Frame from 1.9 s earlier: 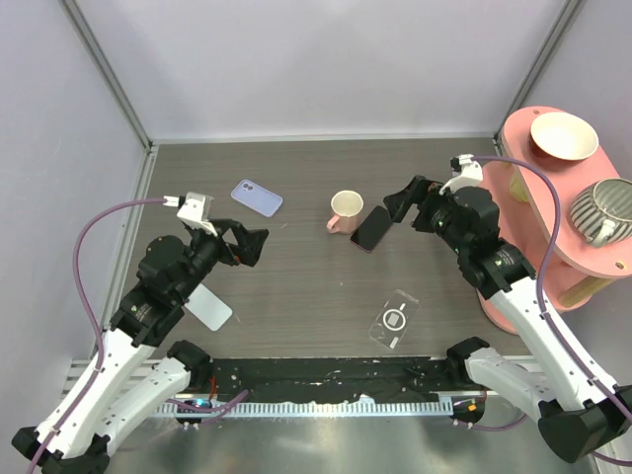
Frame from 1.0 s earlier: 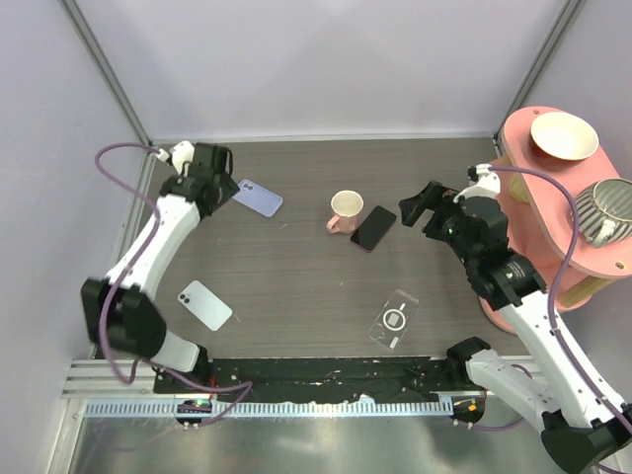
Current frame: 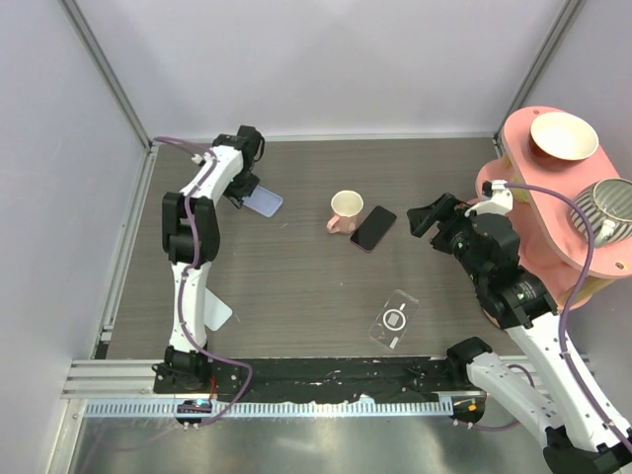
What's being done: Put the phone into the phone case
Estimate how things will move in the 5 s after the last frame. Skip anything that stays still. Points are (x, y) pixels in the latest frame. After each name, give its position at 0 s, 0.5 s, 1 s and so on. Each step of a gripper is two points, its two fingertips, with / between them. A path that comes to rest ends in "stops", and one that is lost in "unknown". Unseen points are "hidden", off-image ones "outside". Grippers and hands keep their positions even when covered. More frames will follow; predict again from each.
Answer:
lavender phone case: (257, 199) (257, 199) (251, 218) (265, 253) (275, 268) (284, 283) stops
robot's left gripper: (238, 207)/(247, 195) (242, 213)/(249, 203) (238, 222)/(238, 222) (248, 253)/(248, 253) (261, 269)/(261, 269) (253, 282)/(282, 276) (200, 282)/(227, 264) (186, 317)/(208, 292) (195, 320)/(216, 294) (200, 318)/(216, 294) (201, 317)/(216, 295)
robot's right gripper: (411, 211)/(439, 222) (411, 211)/(440, 221) (406, 214)/(435, 220) (396, 224)/(425, 224) (394, 227)/(422, 225) (394, 227)/(422, 225) (395, 229)/(423, 226) (395, 229)/(424, 227) (396, 230)/(424, 227) (395, 230)/(423, 227) (385, 230)/(411, 230)

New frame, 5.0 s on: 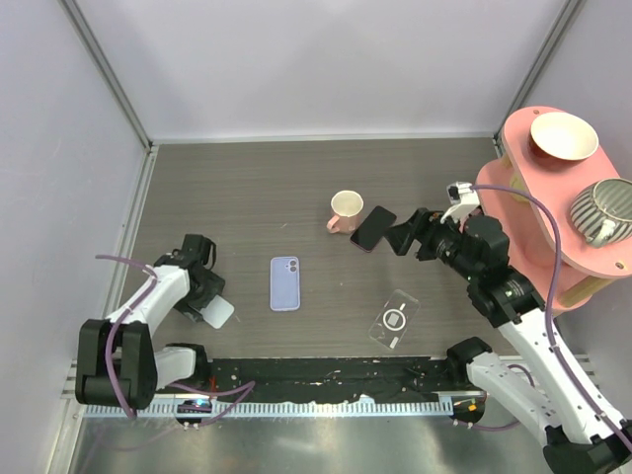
pale blue phone: (207, 304) (221, 287) (241, 273) (250, 265) (251, 264) (253, 263) (262, 258) (281, 251) (282, 246) (276, 250) (265, 247)
robot's left gripper: (201, 317)/(217, 295) (216, 298)/(232, 278) (237, 282)/(250, 265) (246, 272)/(257, 259) (247, 273)/(258, 260) (248, 273)/(258, 260) (248, 273)/(261, 258) (252, 255)/(263, 248) (259, 243)/(263, 240) (270, 245)/(270, 244) (259, 243)/(259, 242)
robot's right gripper: (384, 230)/(409, 230) (356, 232)/(379, 232) (304, 219)/(326, 218) (276, 220)/(297, 218) (252, 241)/(273, 237) (248, 245)/(258, 243) (265, 238)/(266, 238) (281, 225)/(282, 225) (281, 222)/(280, 222) (274, 229)/(274, 229) (278, 235)/(295, 220)

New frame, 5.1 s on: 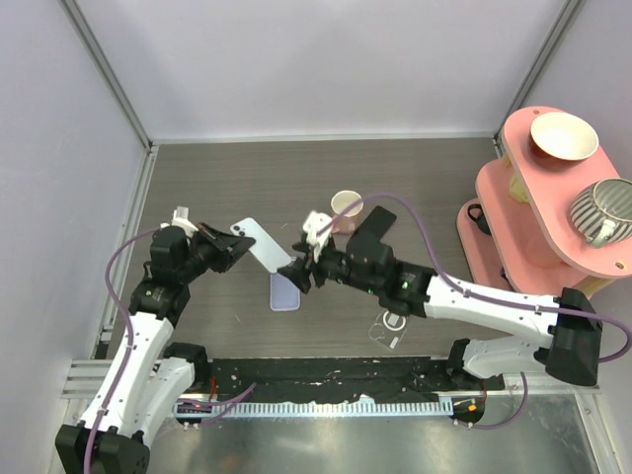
lavender phone case: (284, 283) (284, 283) (284, 283) (284, 283) (284, 283) (284, 283) (287, 287) (290, 290) (295, 294) stops
pale blue phone: (262, 246) (253, 255) (252, 260) (259, 261) (282, 254) (318, 265) (329, 263) (339, 261) (329, 284) (308, 293) (297, 291)
robot's left gripper: (252, 241)/(252, 240) (244, 251)/(244, 250) (242, 257)/(242, 256) (243, 273)/(248, 247) (227, 257)/(243, 233) (231, 266)/(247, 253) (267, 273)/(278, 268) (271, 286)/(272, 286) (259, 301)/(280, 278) (240, 281)/(248, 274) (254, 280)/(260, 275)
robot's right gripper: (280, 266)/(294, 244) (273, 293)/(280, 269) (261, 279)/(263, 271) (264, 278)/(265, 276) (295, 265)/(297, 263) (332, 268)/(334, 268) (350, 265)/(353, 265) (355, 266)/(357, 266) (343, 286)/(345, 286) (322, 293)/(324, 293) (310, 291)/(312, 291)

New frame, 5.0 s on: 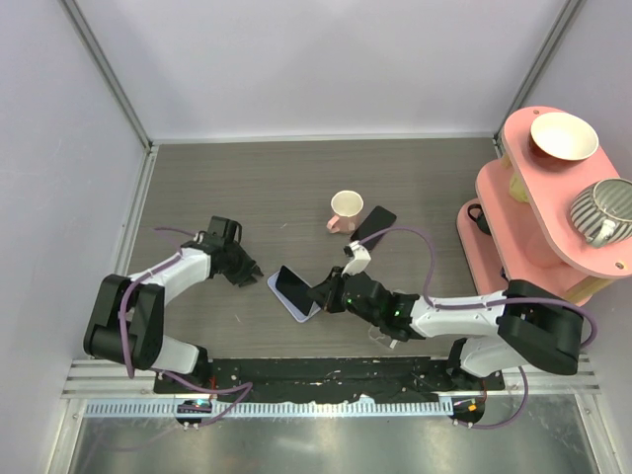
robot's left gripper: (255, 279)/(261, 274) (265, 280)/(269, 275) (267, 277)/(268, 276) (267, 276)/(267, 275) (268, 277)/(268, 277) (269, 280)/(269, 280) (263, 284)/(263, 283) (262, 287)/(267, 283) (264, 296)/(273, 288) (266, 295)/(276, 287) (270, 297)/(279, 290)
robot's right gripper: (310, 291)/(312, 291) (309, 292)/(310, 292) (305, 293)/(307, 294) (305, 300)/(310, 301) (302, 304)/(313, 306) (307, 306)/(326, 305) (315, 309)/(333, 307) (329, 288)/(335, 287) (310, 307)/(312, 307) (311, 301)/(319, 300) (314, 298)/(321, 296)

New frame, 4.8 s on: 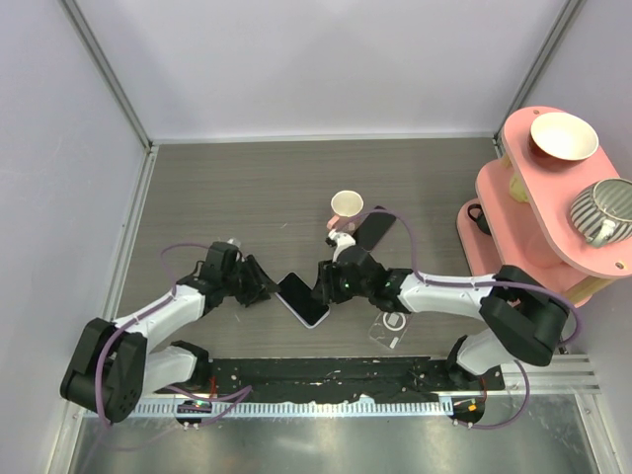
robot's left gripper: (269, 295)/(279, 288) (269, 296)/(278, 289) (270, 294)/(278, 288) (272, 295)/(279, 289) (276, 294)/(277, 294) (284, 292)/(284, 292) (285, 292)/(285, 292) (286, 292)/(286, 292) (286, 292)/(286, 292) (286, 292)/(286, 292) (274, 281)/(288, 271)
robot's right gripper: (313, 294)/(324, 290) (307, 309)/(312, 307) (310, 293)/(328, 287) (311, 307)/(321, 302) (302, 306)/(320, 302) (295, 298)/(314, 295) (300, 300)/(312, 301) (304, 302)/(307, 304) stops

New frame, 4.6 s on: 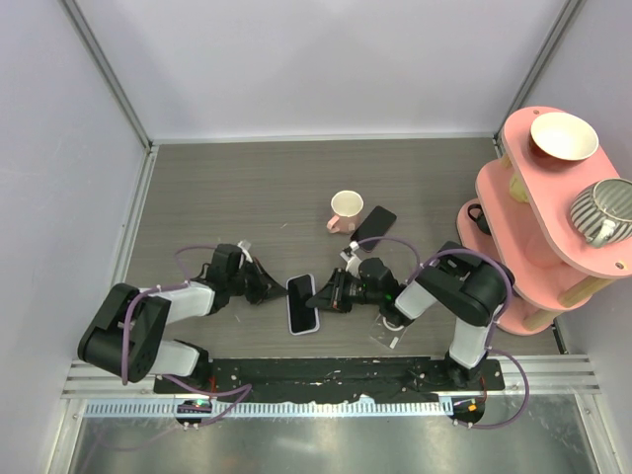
lavender phone case: (303, 304) (304, 294) (305, 284) (306, 277) (309, 277) (311, 279) (312, 277) (312, 278) (312, 282) (313, 282) (310, 275)
pale blue phone: (303, 303) (304, 293) (305, 284) (306, 277) (309, 277) (311, 279) (312, 277) (312, 278) (312, 282) (313, 282) (309, 275)
robot's left gripper: (286, 292)/(286, 292) (271, 269)/(287, 260) (289, 277)/(296, 273) (305, 284)/(305, 283) (308, 286)/(309, 286) (310, 287)/(310, 287) (311, 286)/(311, 287) (311, 287)/(311, 288) (311, 290)/(311, 291) (310, 288)/(311, 288) (309, 283)/(310, 282)
robot's right gripper: (307, 304)/(309, 305) (309, 297)/(311, 297) (314, 283)/(315, 283) (312, 277)/(313, 277) (309, 263)/(312, 261) (312, 255)/(312, 255) (312, 251)/(314, 250) (311, 249)/(315, 246) (314, 245)/(316, 244) (315, 243)/(322, 240) (317, 240)/(328, 239)

